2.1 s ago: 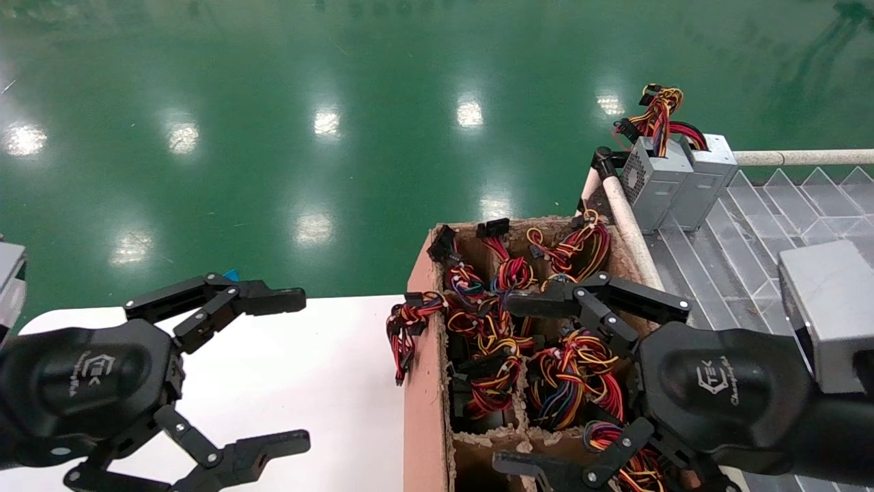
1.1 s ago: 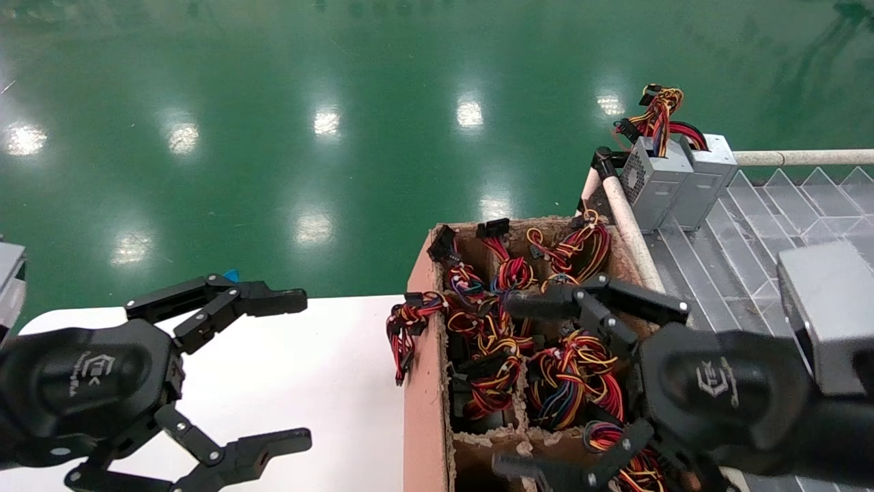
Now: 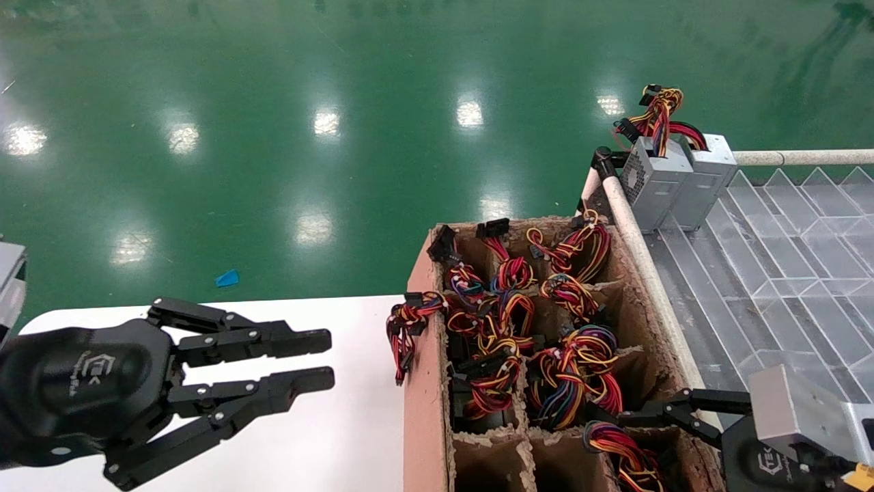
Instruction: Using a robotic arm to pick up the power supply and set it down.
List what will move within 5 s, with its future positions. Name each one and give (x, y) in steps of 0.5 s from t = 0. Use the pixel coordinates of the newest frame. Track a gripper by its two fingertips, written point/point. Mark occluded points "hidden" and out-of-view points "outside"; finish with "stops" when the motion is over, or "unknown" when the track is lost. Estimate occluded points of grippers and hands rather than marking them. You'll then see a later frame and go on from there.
grey power supply with coloured cables: (628, 466) (626, 470) (628, 469) (652, 428) (664, 251) (790, 168) (809, 250) (770, 207) (743, 197) (706, 200) (672, 198)
robot's left gripper: (330, 382)/(328, 336) (332, 363)/(331, 353) stops
robot's right gripper: outside/(635, 436) outside/(637, 462) (643, 479)/(643, 467) (661, 361)/(662, 356) (749, 112)/(750, 106) outside outside (833, 123)/(834, 119) (797, 114)/(797, 110) (751, 117)/(752, 113) (695, 122)/(695, 118)

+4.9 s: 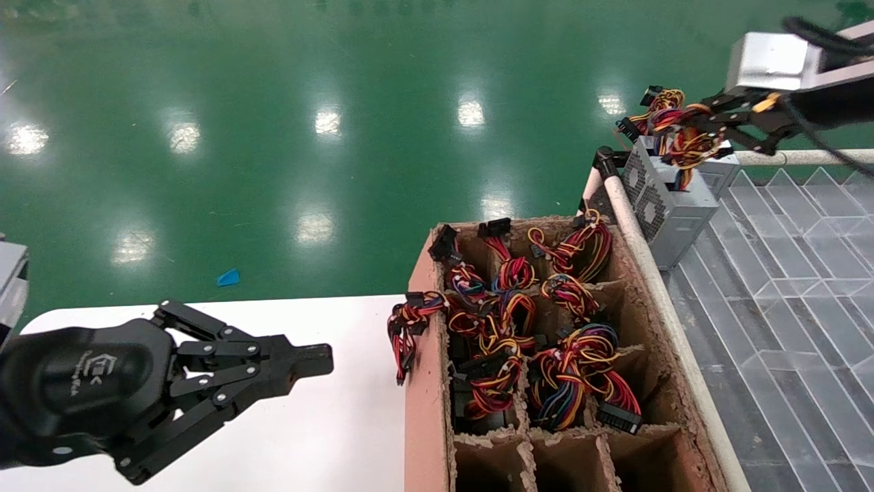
robot's left gripper: (332, 361)/(331, 355) (332, 361)/(331, 355) (332, 361)/(331, 355) (332, 361)/(331, 355) (332, 361)/(331, 355) (332, 364)/(331, 352) (330, 385)/(327, 334) (317, 419)/(314, 311) (306, 437)/(304, 300) stops
robot's right gripper: (706, 118)/(707, 115) (684, 129)/(685, 125) (682, 117)/(685, 105) (662, 115)/(671, 72) (582, 179)/(597, 117) (537, 241)/(557, 170) (519, 330)/(535, 243) (523, 474)/(525, 342) (524, 481)/(525, 346) (523, 469)/(525, 339) (523, 466)/(525, 337)

